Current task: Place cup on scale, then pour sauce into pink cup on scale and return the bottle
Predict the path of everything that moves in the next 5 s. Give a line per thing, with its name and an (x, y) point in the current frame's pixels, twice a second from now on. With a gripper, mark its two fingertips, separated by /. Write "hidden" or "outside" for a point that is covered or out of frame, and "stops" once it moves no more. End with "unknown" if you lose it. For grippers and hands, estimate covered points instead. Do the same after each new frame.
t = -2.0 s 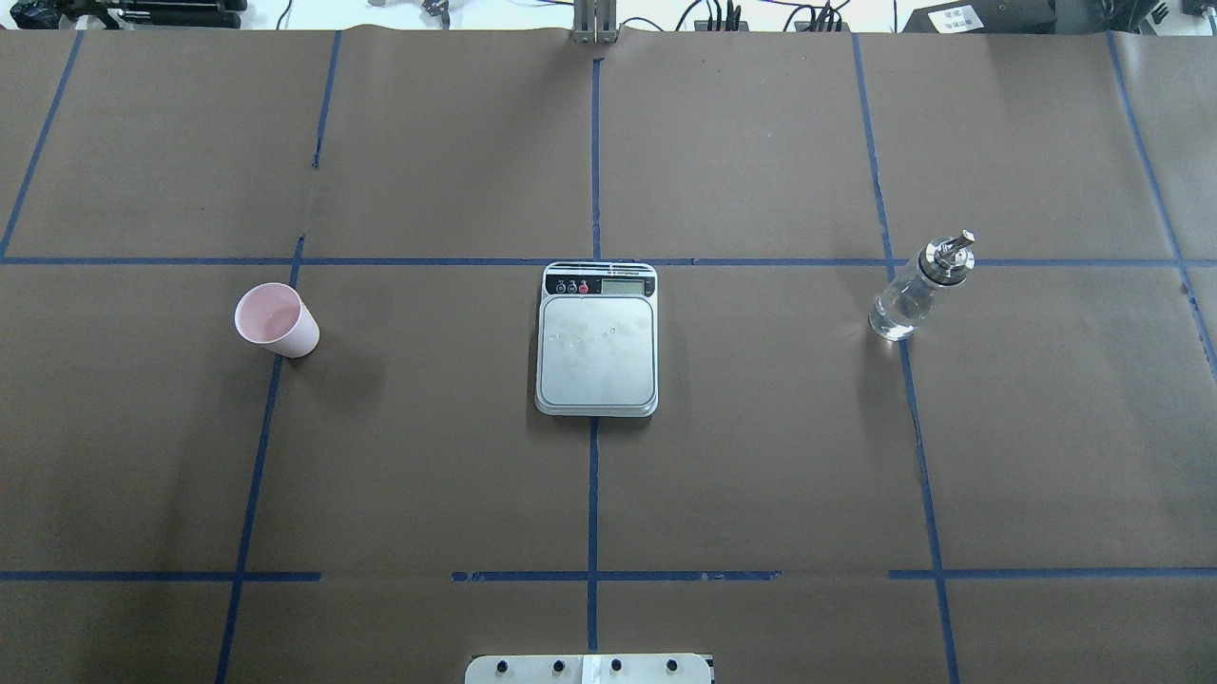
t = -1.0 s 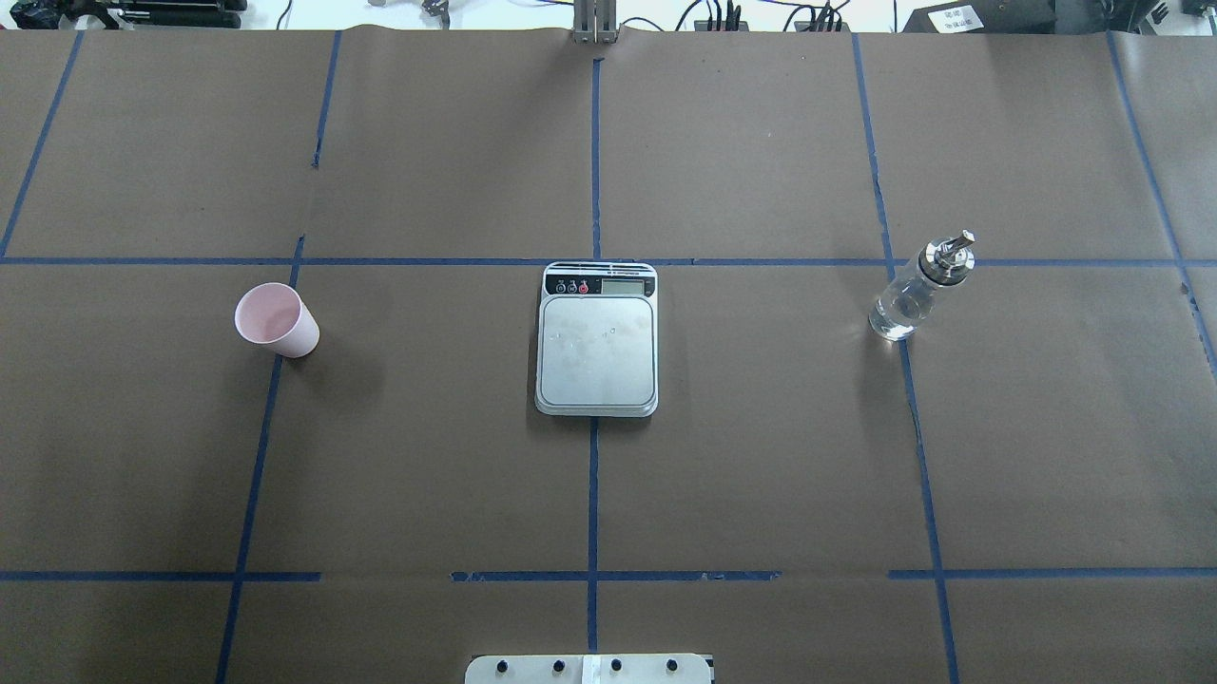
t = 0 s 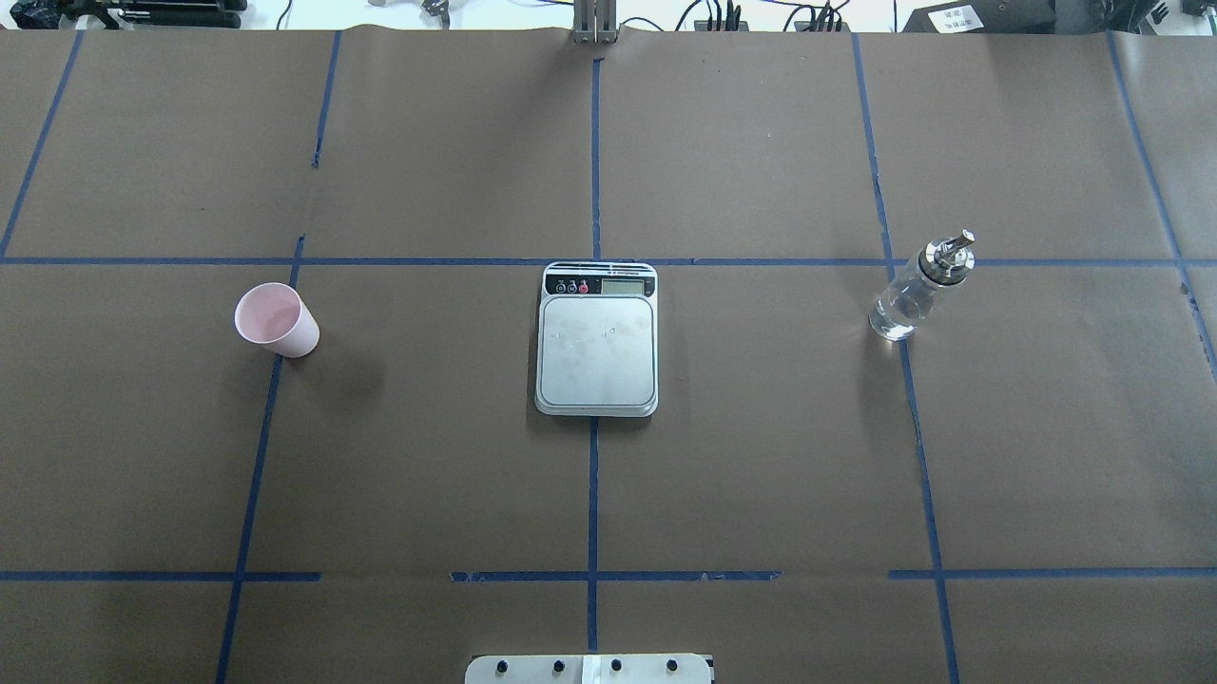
robot's left gripper: outside outside/(53, 223) (83, 268)/(163, 261) (168, 287)/(244, 277) (194, 297)/(267, 288) (195, 305)/(267, 298) (202, 319)/(273, 313) (204, 326)/(271, 320) (222, 327)/(262, 324) (235, 325)/(261, 323) (245, 327)/(257, 326)

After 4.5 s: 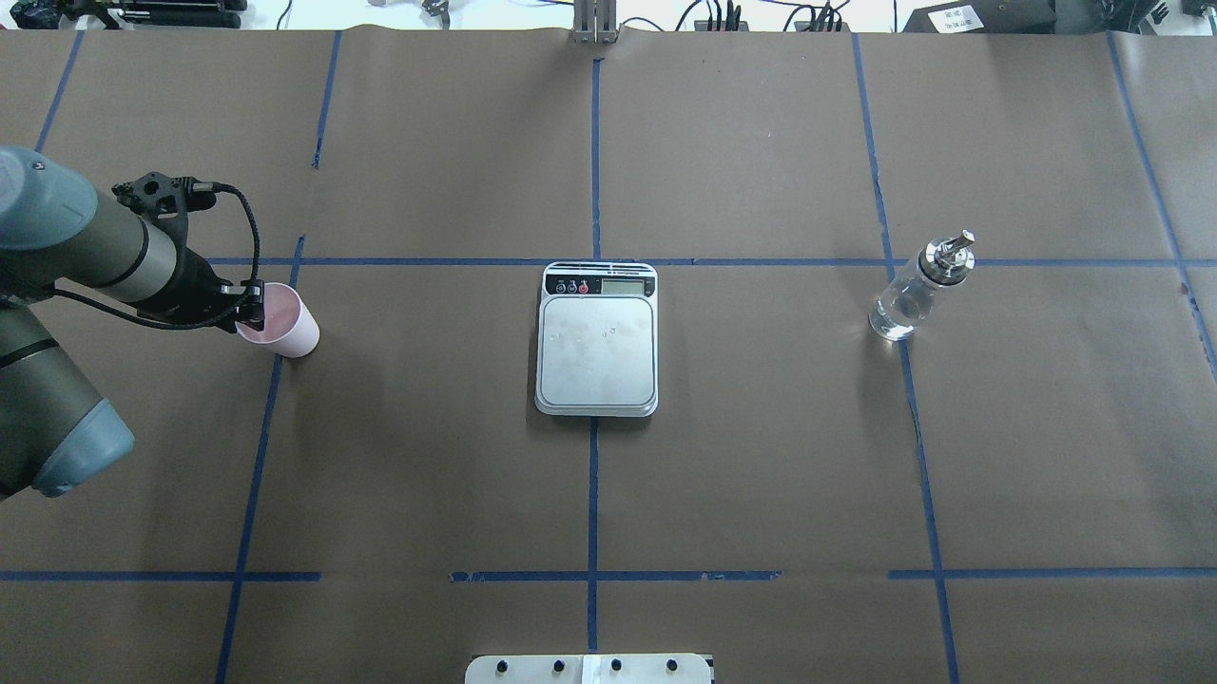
pink cup: (278, 319) (291, 316) (304, 312) (340, 302) (483, 278) (573, 289) (597, 304) (599, 316) stops
robot's left gripper: (235, 325)/(261, 323) (243, 327)/(258, 326) (247, 328)/(250, 328) (305, 309)/(308, 308) (443, 287)/(446, 286) (551, 301)/(553, 299) (571, 323)/(573, 322) (570, 333)/(573, 332) (563, 338)/(579, 331) (535, 331)/(605, 303) (477, 283)/(560, 255)

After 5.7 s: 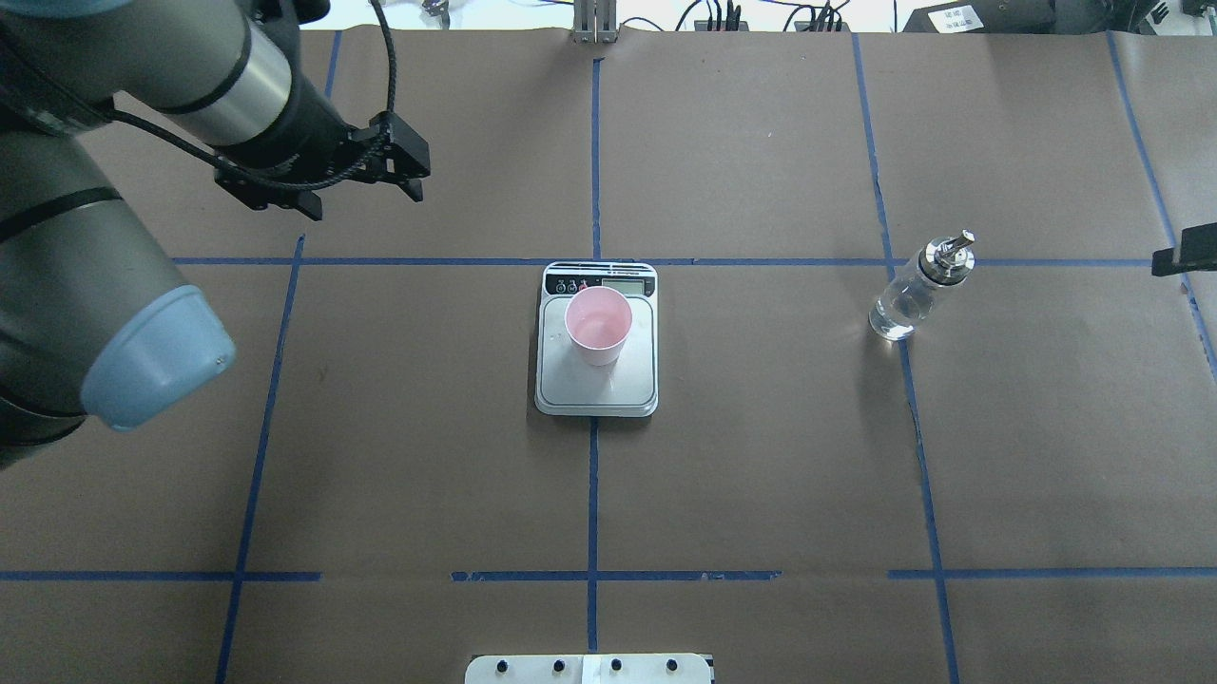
robot's left gripper: (326, 209)/(417, 192) (210, 139)/(307, 134) (157, 126)/(256, 129) (30, 120)/(126, 151) outside outside outside outside stops
robot's right gripper: (1156, 265)/outside (1065, 333)/(1153, 343) (987, 380)/(1072, 386) (960, 387)/(1041, 388) (965, 386)/(1041, 382) (933, 378)/(1008, 372) (916, 373)/(992, 362) (911, 332)/(989, 322) (896, 312)/(971, 305) (898, 308)/(971, 300) (884, 303)/(957, 295)

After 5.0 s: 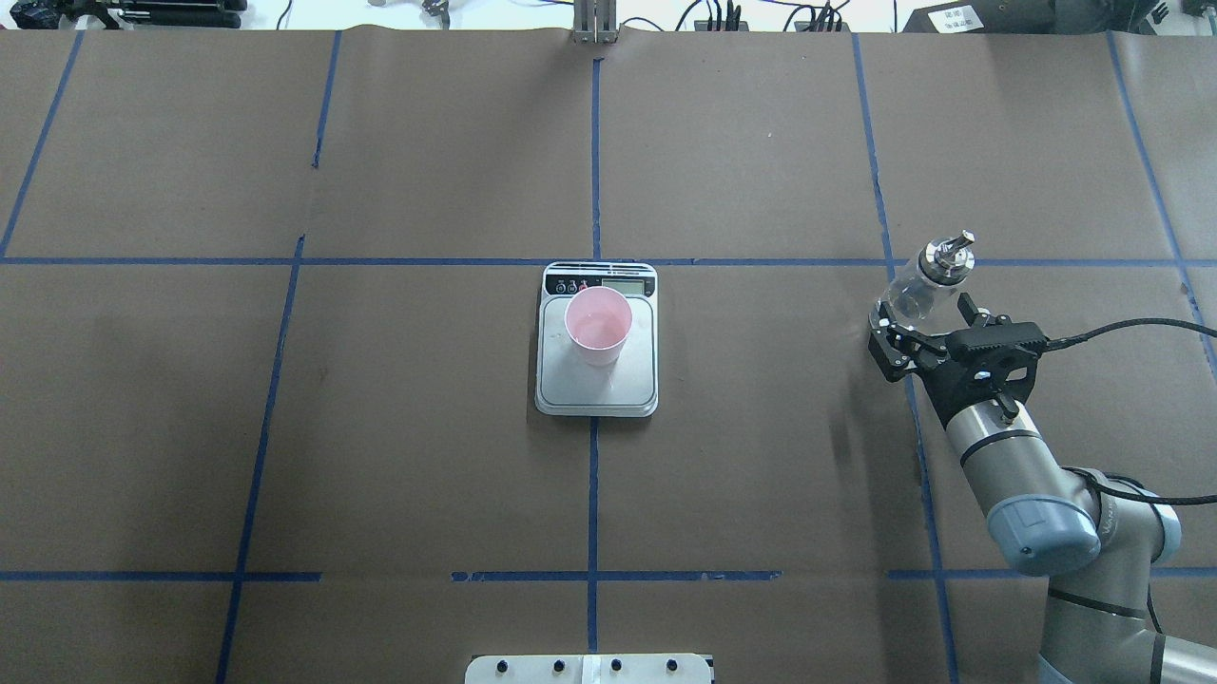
clear glass bottle with metal spout: (918, 291) (918, 291) (918, 291) (918, 291) (918, 290) (914, 280) (924, 260) (951, 231) (954, 209) (946, 192) (898, 188)
robot's right gripper: (884, 303)/(956, 295) (877, 293)/(950, 285) (881, 286)/(953, 278) (869, 280)/(939, 273) (869, 277)/(937, 270) (876, 271)/(926, 266) (882, 251)/(932, 243) (909, 235)/(963, 217) (910, 212)/(967, 184) (913, 190)/(970, 153) (890, 174)/(943, 133)

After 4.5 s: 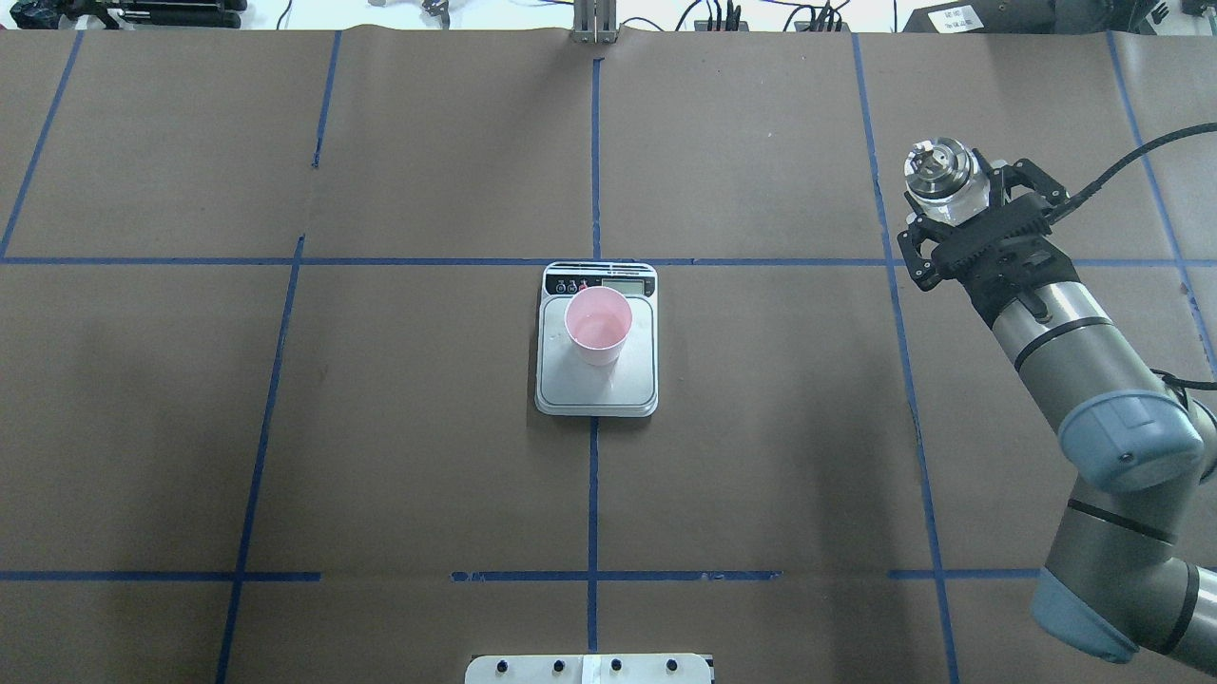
clear glass bottle with metal spout: (949, 192) (901, 188) (850, 197) (799, 226) (782, 234) (771, 240) (765, 246) (757, 253) stops
robot's right gripper: (912, 192)/(969, 155) (894, 173)/(947, 133) (828, 200)/(876, 161) (786, 226)/(829, 190) (760, 232)/(797, 199) (759, 234)/(790, 202) (754, 239)/(779, 208) (750, 244)/(771, 216) (752, 246)/(767, 220) stops

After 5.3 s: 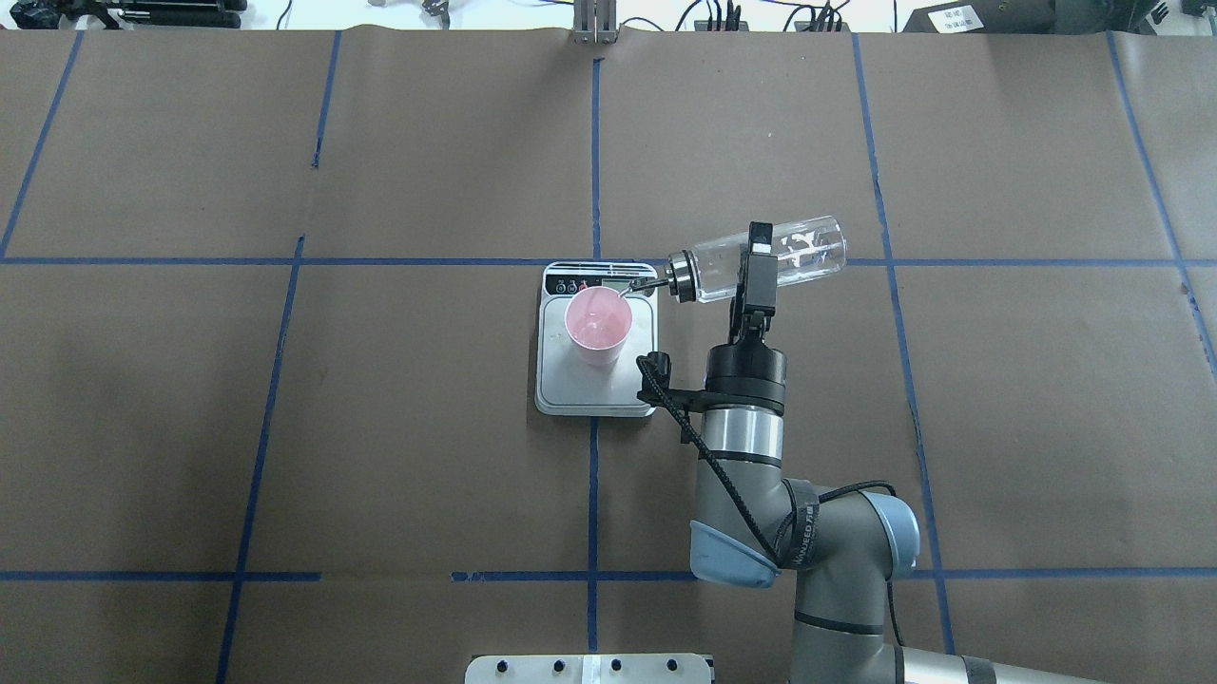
clear glass bottle with metal spout: (753, 260) (753, 259) (753, 258) (753, 258) (753, 258) (753, 258) (748, 260) (736, 260) (732, 260) (729, 257) (726, 251)
robot's right gripper: (751, 248)/(760, 224) (752, 246)/(759, 221) (753, 244)/(761, 220) (752, 245)/(760, 221) (753, 245)/(760, 221) (752, 245)/(760, 221) (747, 246)/(756, 222) (733, 247)/(743, 223) (729, 247)/(742, 222) (722, 247)/(744, 220) (714, 238)/(751, 211)

